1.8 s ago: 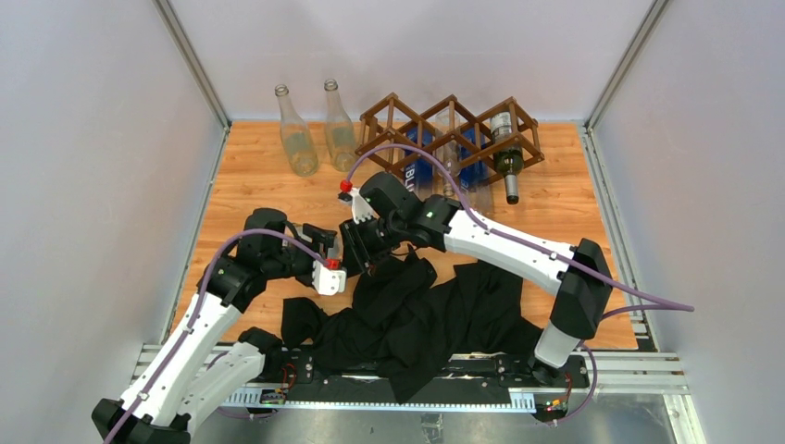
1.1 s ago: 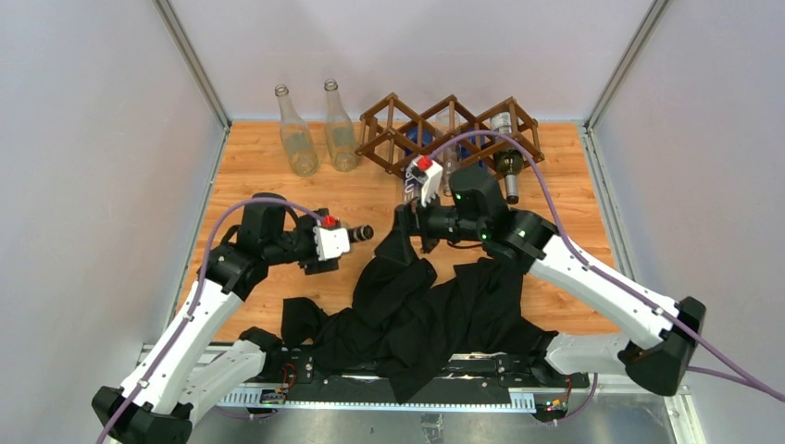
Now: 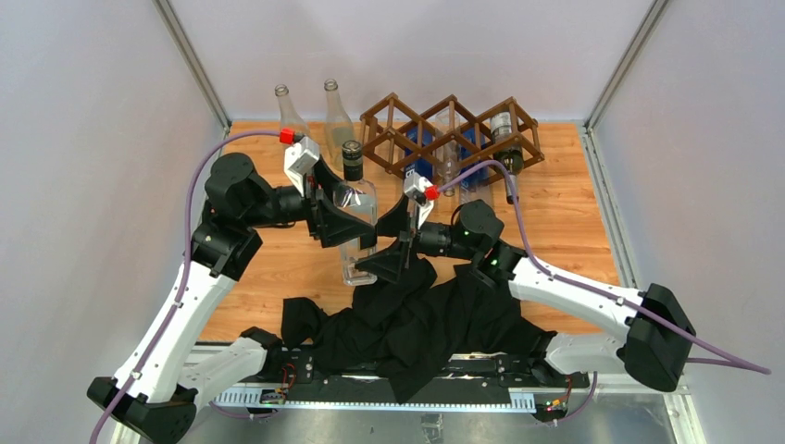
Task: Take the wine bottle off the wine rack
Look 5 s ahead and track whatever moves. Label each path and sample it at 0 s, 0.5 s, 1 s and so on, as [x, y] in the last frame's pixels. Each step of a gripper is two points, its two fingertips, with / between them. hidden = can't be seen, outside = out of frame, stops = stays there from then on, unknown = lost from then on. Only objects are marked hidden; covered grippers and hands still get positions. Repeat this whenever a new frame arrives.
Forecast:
clear square bottle with black cap: [357, 221] [356, 229] [369, 256] [356, 241] [328, 209] [312, 197] [303, 186] [296, 177] stops
robot's left gripper: [371, 202]/[375, 226] [369, 197]/[374, 231] [371, 203]/[373, 224] [365, 199]/[367, 209] [330, 157]/[336, 166] [323, 164]/[329, 172] [311, 151]/[317, 157] [296, 137]/[303, 143] [285, 128]/[307, 144] [270, 129]/[299, 147] [259, 146]/[290, 164]
robot's right gripper: [354, 263]/[362, 231] [354, 273]/[358, 250] [377, 295]/[384, 271] [372, 288]/[384, 257] [413, 296]/[431, 272] [457, 294]/[483, 282] [445, 257]/[483, 248] [442, 188]/[470, 191] [438, 188]/[465, 193] [441, 190]/[453, 192] [444, 202]/[454, 204]

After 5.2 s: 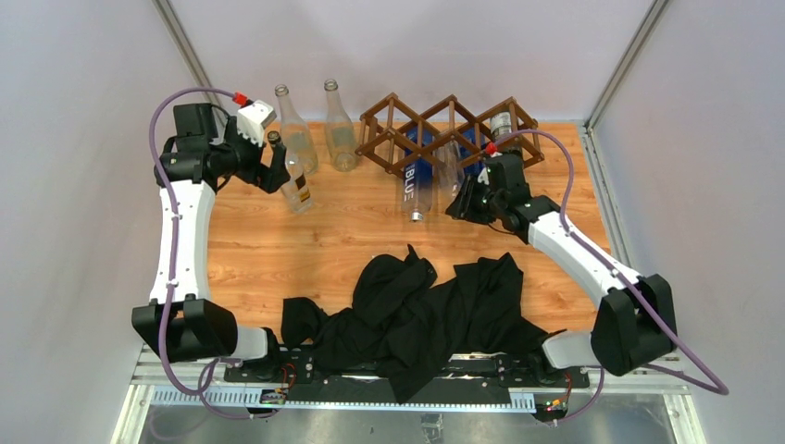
slim clear glass bottle: [450, 168] [451, 189] [446, 211] [431, 227] [389, 296] [373, 285] [362, 268] [353, 268] [348, 267] [349, 260] [349, 236]
robot's left gripper: [259, 157]/[290, 175] [267, 165]/[295, 185] [280, 169]/[304, 193] [310, 194]/[326, 228] [337, 236]/[342, 277] [354, 236]/[362, 274] [375, 222]/[384, 256] [379, 231]/[385, 254] [380, 235]/[382, 245] [372, 240]/[375, 251] [358, 203]/[364, 213]
robot's right gripper: [448, 211]/[458, 214] [456, 230]/[465, 233] [462, 244]/[471, 247] [459, 239]/[467, 241] [407, 263]/[416, 262] [387, 241]/[397, 239] [381, 231]/[391, 229] [372, 229]/[382, 226] [368, 231]/[378, 229] [356, 222]/[374, 220] [401, 189]/[426, 190]

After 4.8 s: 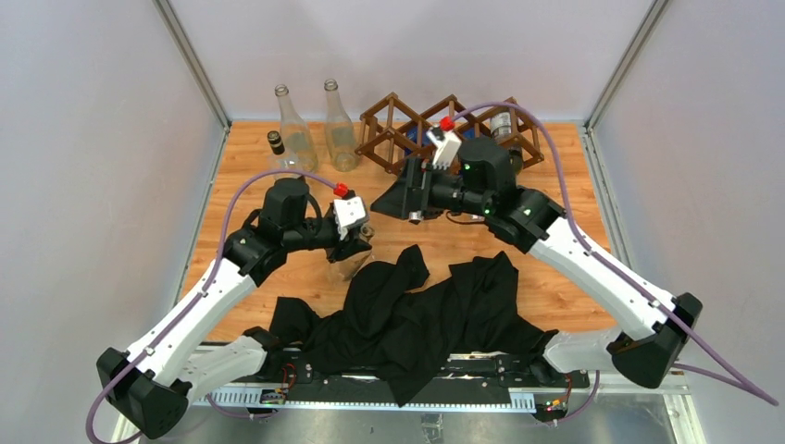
slim clear glass bottle: [350, 256] [349, 205] [348, 162] [344, 165] [341, 170] [337, 172] stops
dark green wine bottle: [505, 151] [505, 151] [505, 151] [505, 151] [505, 151] [505, 151] [505, 151] [504, 152] [504, 170] [506, 194] [501, 213]
robot's left gripper: [369, 233]/[372, 244] [355, 161]/[362, 169] [351, 121]/[359, 127] [346, 126]/[354, 130] [343, 135]/[351, 140] [331, 135]/[355, 152] [322, 125]/[347, 144] [316, 131]/[341, 155] [318, 137]/[341, 162] [330, 159]/[348, 188] [335, 165]/[351, 202]
robot's right gripper: [372, 205]/[396, 205] [432, 184]/[461, 188] [469, 175]/[499, 186] [482, 169]/[510, 184] [490, 169]/[518, 186] [501, 166]/[531, 184] [500, 166]/[526, 185] [496, 176]/[508, 185] [497, 194]/[504, 199] [497, 224]/[505, 229] [498, 250]/[506, 256]

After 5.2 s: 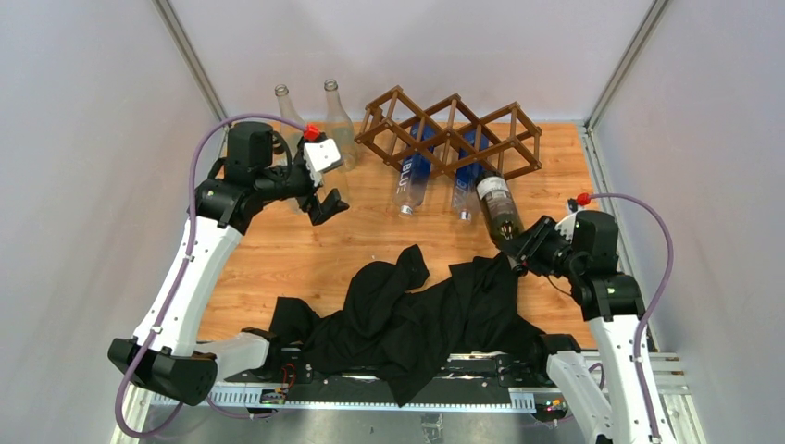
dark green wine bottle: [500, 216] [411, 228] [352, 232] [341, 242] [339, 246] [341, 248] [353, 202] [363, 185] [367, 183] [371, 181] [371, 189]
robot's left gripper: [334, 167]/[350, 205] [353, 193]/[353, 239] [362, 221]/[356, 264] [360, 233]/[353, 266] [360, 234]/[353, 269] [360, 233]/[358, 267] [360, 182]/[379, 208] [366, 170]/[386, 188] [366, 170]/[385, 186] [358, 159]/[382, 177] [350, 145]/[372, 161]
robot's right gripper: [500, 245]/[507, 251] [432, 259]/[441, 260] [380, 262]/[389, 259] [367, 272]/[375, 268] [367, 273]/[375, 270] [368, 251]/[394, 238] [421, 224]/[450, 211] [375, 229]/[403, 211] [341, 226]/[371, 202] [346, 225]/[373, 206] [361, 240]/[387, 220]

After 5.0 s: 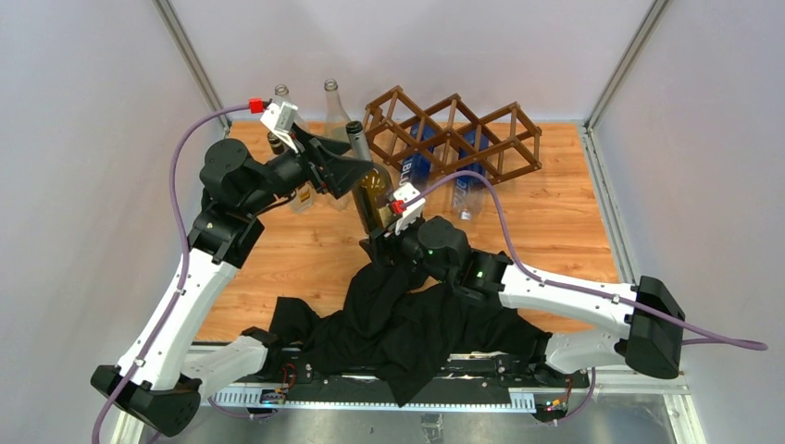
dark green wine bottle: [370, 190] [361, 194] [339, 191] [263, 184] [246, 183] [250, 159] [253, 153] stops
robot's left gripper: [350, 145]/[372, 160] [365, 153]/[371, 157] [331, 136]/[340, 141] [248, 135]/[259, 137] [235, 147]/[246, 148] [235, 121]/[245, 122] [241, 116]/[250, 117] [220, 102]/[254, 108] [210, 126]/[247, 135] [232, 166]/[265, 180] [239, 174]/[271, 190]
robot's right gripper: [361, 240]/[387, 219] [360, 246]/[386, 224] [361, 243]/[393, 220] [389, 241]/[422, 223] [408, 242]/[443, 230] [427, 246]/[464, 237] [433, 243]/[471, 240] [403, 195]/[437, 198] [402, 187]/[433, 191] [403, 184]/[422, 189] [404, 190]/[424, 195]

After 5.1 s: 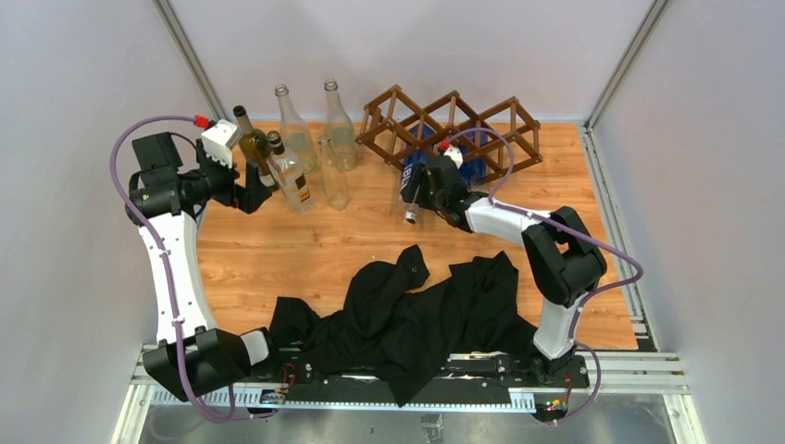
blue square bottle lettered BLUE: [415, 173] [416, 197] [418, 220] [415, 230] [405, 238] [397, 246] [390, 252] [386, 255] [385, 255] [383, 254] [363, 247]
robot's left gripper: [240, 175]/[271, 190] [243, 176]/[274, 192] [249, 174]/[277, 191] [272, 181]/[295, 204] [334, 224]/[340, 264] [374, 231]/[375, 272] [389, 231]/[388, 271] [389, 242]/[387, 273] [388, 244]/[386, 271] [386, 240]/[386, 267] [371, 230]/[376, 257]
robot's right gripper: [404, 192]/[424, 197] [410, 213]/[431, 217] [424, 229]/[445, 233] [425, 236]/[446, 240] [411, 244]/[432, 245] [404, 246]/[426, 248] [395, 249]/[415, 251] [387, 251]/[406, 253] [386, 250]/[405, 252] [387, 247]/[406, 249] [392, 233]/[414, 232]

